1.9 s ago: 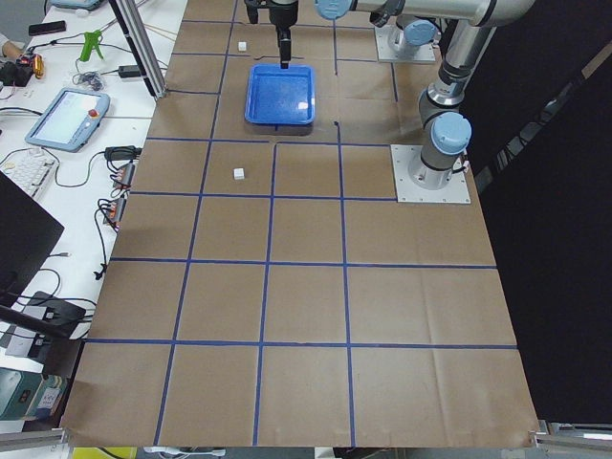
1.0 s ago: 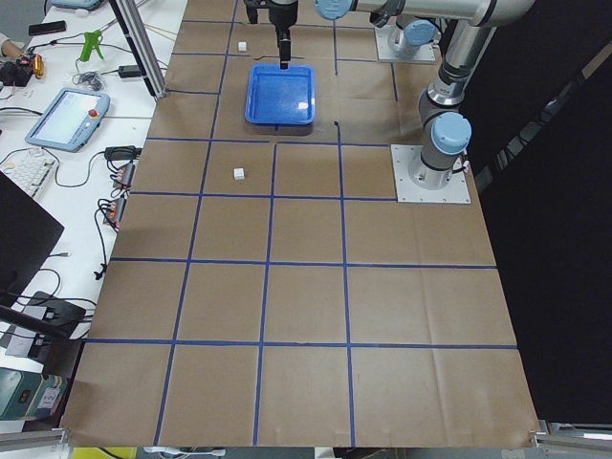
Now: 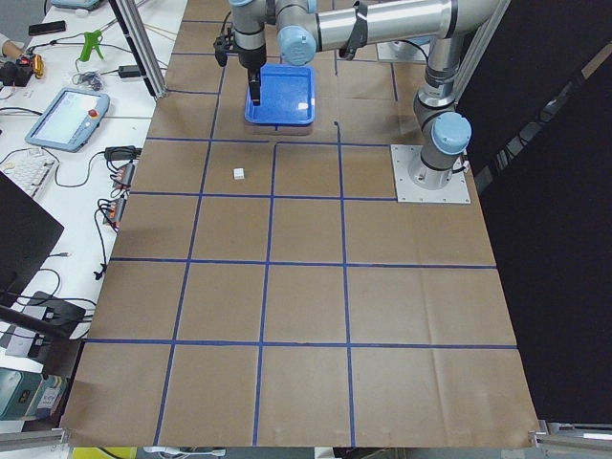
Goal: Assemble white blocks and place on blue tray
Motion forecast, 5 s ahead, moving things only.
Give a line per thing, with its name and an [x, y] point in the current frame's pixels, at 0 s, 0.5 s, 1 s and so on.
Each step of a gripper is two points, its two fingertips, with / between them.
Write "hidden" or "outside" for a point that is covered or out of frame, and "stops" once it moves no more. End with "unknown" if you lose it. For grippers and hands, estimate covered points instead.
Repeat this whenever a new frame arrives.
white block: [239, 174] [239, 174] [239, 174] [240, 172] [243, 165] [247, 159] [252, 144] [260, 120] [266, 104] [272, 102] [277, 100]
robot's left gripper: [257, 106]/[257, 86] [237, 150]/[239, 129] [237, 168]/[238, 148] [235, 176]/[236, 157] [238, 176]/[238, 163] [238, 171]/[239, 163] [250, 149]/[256, 142] [258, 118]/[266, 116] [267, 99]/[276, 99] [275, 96]/[283, 96] [276, 100]/[284, 100]
robot's right gripper: outside outside outside outside outside [247, 17]/[227, 19] [253, 34]/[234, 36] [256, 43]/[237, 44] [257, 47]/[238, 48] [256, 49]/[240, 50] [252, 50]/[241, 50]

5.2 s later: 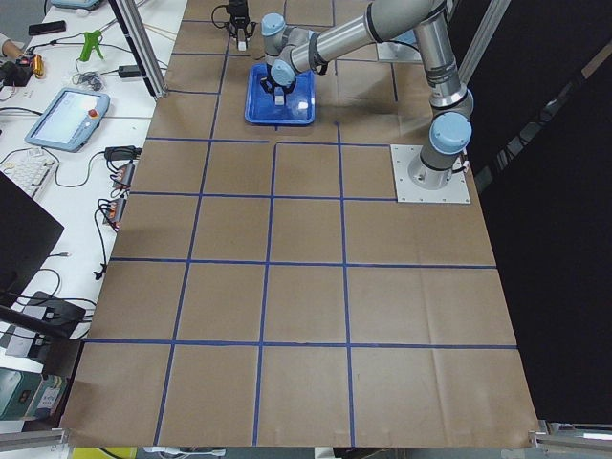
white block: [242, 46] [239, 39] [235, 31] [240, 24] [247, 22] [257, 43] [267, 64] [273, 78] [276, 85] [278, 92] [280, 94]
robot's left gripper: [277, 100]/[285, 100] [272, 95]/[290, 96] [271, 76]/[291, 76] [284, 69]/[305, 64] [286, 72]/[301, 59] [292, 67]/[296, 50] [288, 64]/[290, 47] stops
robot's right gripper: [250, 50]/[241, 50] [247, 47]/[240, 47] [242, 37]/[234, 36] [241, 25]/[233, 24] [252, 24]/[244, 23] [263, 43]/[255, 42] [273, 70]/[264, 69] [279, 87]/[271, 85] [282, 94]/[274, 93] [284, 97]/[276, 96] [286, 98]/[278, 97]

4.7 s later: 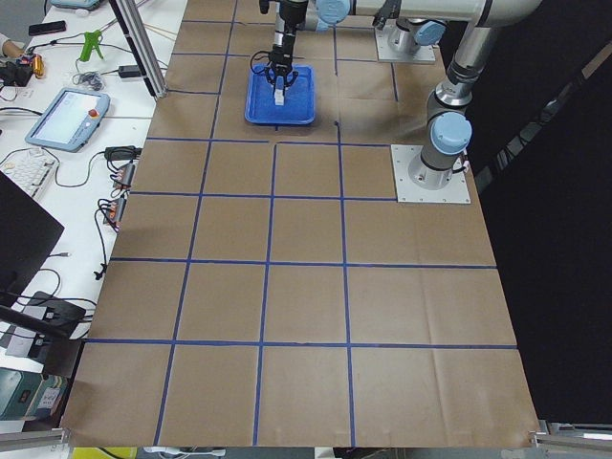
robot's left gripper: [286, 63]/[287, 46] [286, 63]/[287, 46] [286, 63]/[287, 46] [285, 63]/[287, 46] [285, 63]/[286, 46] [281, 62]/[283, 45] [278, 64]/[279, 46] [277, 65]/[277, 47] stops

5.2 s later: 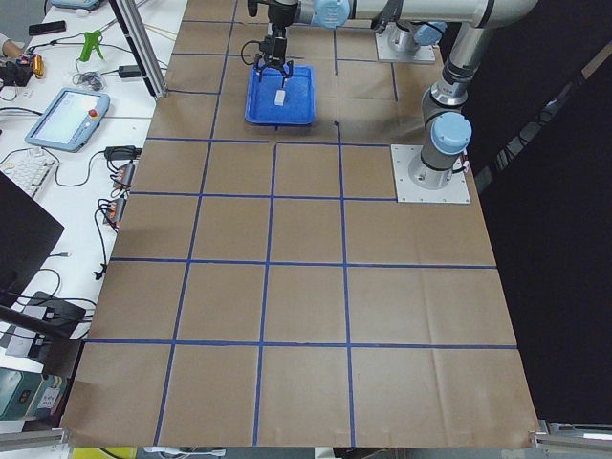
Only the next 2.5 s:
robot's right gripper: [285, 91]/[264, 86] [282, 74]/[262, 70] [281, 41]/[262, 37] [283, 13]/[272, 4] outside outside

